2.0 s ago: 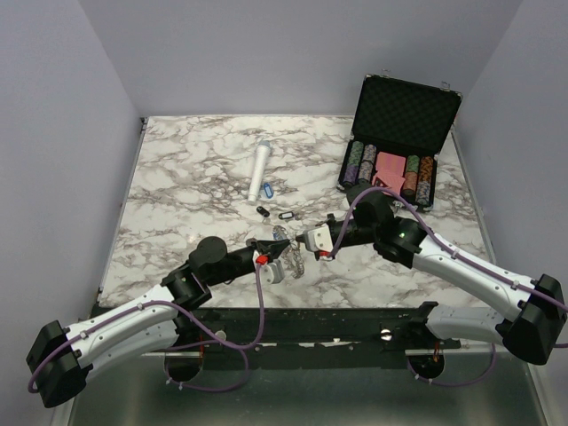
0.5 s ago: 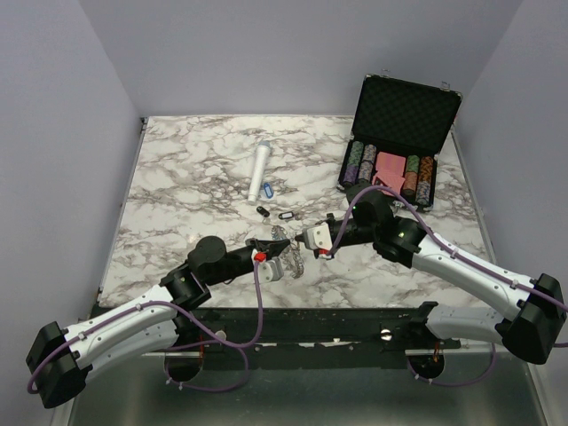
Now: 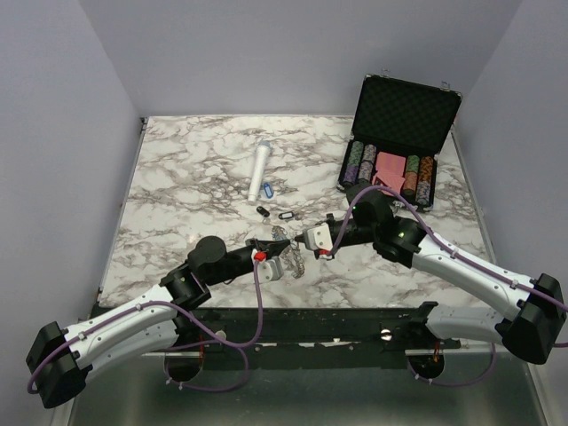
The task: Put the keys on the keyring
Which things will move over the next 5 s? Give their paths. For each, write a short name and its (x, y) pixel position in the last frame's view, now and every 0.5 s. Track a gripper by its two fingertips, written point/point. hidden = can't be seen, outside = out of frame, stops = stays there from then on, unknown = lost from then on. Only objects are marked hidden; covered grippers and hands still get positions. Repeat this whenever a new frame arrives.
large metal keyring with small rings: (289, 252) (289, 252) (288, 253) (289, 253) (289, 253) (290, 255) (286, 256) (282, 258) stops
key with yellow tag: (297, 242) (296, 243) (296, 243) (298, 243) (303, 240) (302, 242) (326, 236) (353, 260) (350, 255) (345, 246) (345, 246)
robot's left gripper: (291, 242)/(291, 242) (291, 242)/(291, 242) (291, 242)/(291, 242) (291, 242)/(291, 242) (287, 236)/(287, 236) (288, 238)/(288, 238) (286, 241)/(286, 241) (280, 243)/(280, 243) stops
robot's right gripper: (295, 239)/(295, 239) (294, 240)/(294, 240) (294, 240)/(294, 240) (295, 240)/(295, 240) (301, 231)/(301, 231) (301, 236)/(301, 236) (327, 230)/(327, 230) (354, 252)/(354, 252) (343, 242)/(343, 242) (338, 236)/(338, 236) (336, 238)/(338, 235)

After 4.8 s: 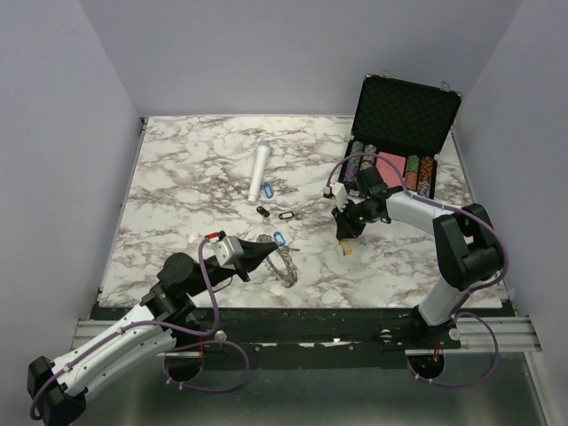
large metal keyring with small rings: (278, 260) (278, 260) (284, 261) (290, 263) (290, 263) (289, 263) (286, 265) stops
robot's left gripper: (277, 244)/(277, 244) (277, 244)/(277, 244) (282, 251)/(282, 251) (286, 250)/(286, 250) (287, 248)/(287, 248) (286, 246)/(286, 246) (284, 244)/(284, 244) (280, 248)/(280, 248) (280, 246)/(282, 250) (282, 248)/(284, 252) (286, 252)/(286, 252)
robot's right gripper: (337, 237)/(338, 236) (333, 235)/(337, 228) (319, 223)/(315, 209) (303, 247)/(296, 237) (296, 252)/(290, 244) (291, 250)/(289, 247) (288, 248)/(288, 248) stops

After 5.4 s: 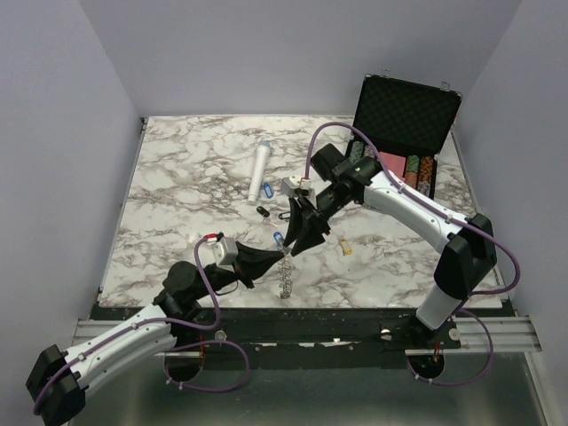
large metal keyring with small rings: (285, 270) (281, 265) (277, 265) (275, 266) (276, 267) (276, 268) (276, 268) (275, 266) (275, 263) (279, 259) (282, 256)
key with yellow tag: (345, 246) (345, 246) (345, 246) (345, 246) (345, 246) (345, 246) (345, 246) hidden hidden hidden (295, 237)
robot's left gripper: (283, 253)/(283, 253) (278, 247)/(278, 247) (275, 250)/(275, 250) (275, 254)/(275, 254) (275, 256)/(275, 256) (275, 257)/(275, 257) (275, 257)/(275, 257) (275, 257)/(275, 257) (270, 241)/(270, 241) (277, 235)/(277, 235) (280, 242)/(280, 242)
robot's right gripper: (292, 253)/(285, 244) (328, 231)/(328, 221) (342, 227)/(347, 220) (340, 237)/(344, 232) (339, 239)/(341, 236) (340, 239)/(341, 237) (340, 238)/(340, 238) (339, 238)/(339, 238) (335, 202)/(335, 202) (303, 233)/(303, 233) (298, 231)/(298, 231)

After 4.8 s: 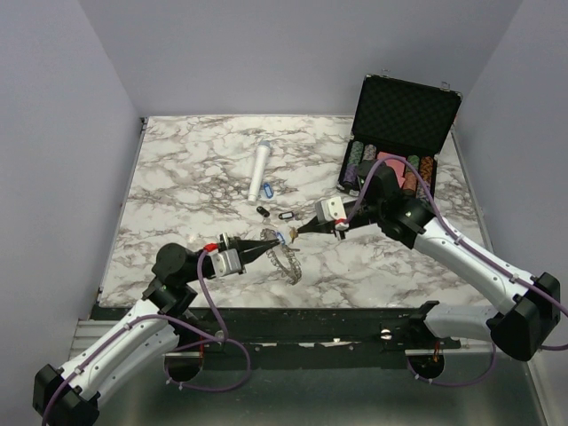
key with yellow tag: (294, 234) (296, 241) (293, 246) (291, 246) (289, 248) (287, 250) stops
robot's right gripper: (298, 231)/(298, 231) (297, 235)/(297, 235) (293, 240)/(293, 240) (292, 243)/(292, 243) (289, 242)/(289, 242) (286, 245)/(286, 245) stops

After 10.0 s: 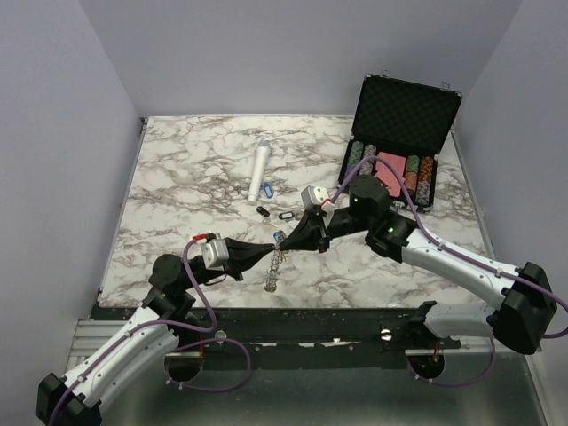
large metal keyring with small rings: (275, 261) (276, 262) (276, 263) (276, 263) (277, 262) (276, 261) (271, 253) (276, 261) (275, 258) (280, 259) (287, 259)

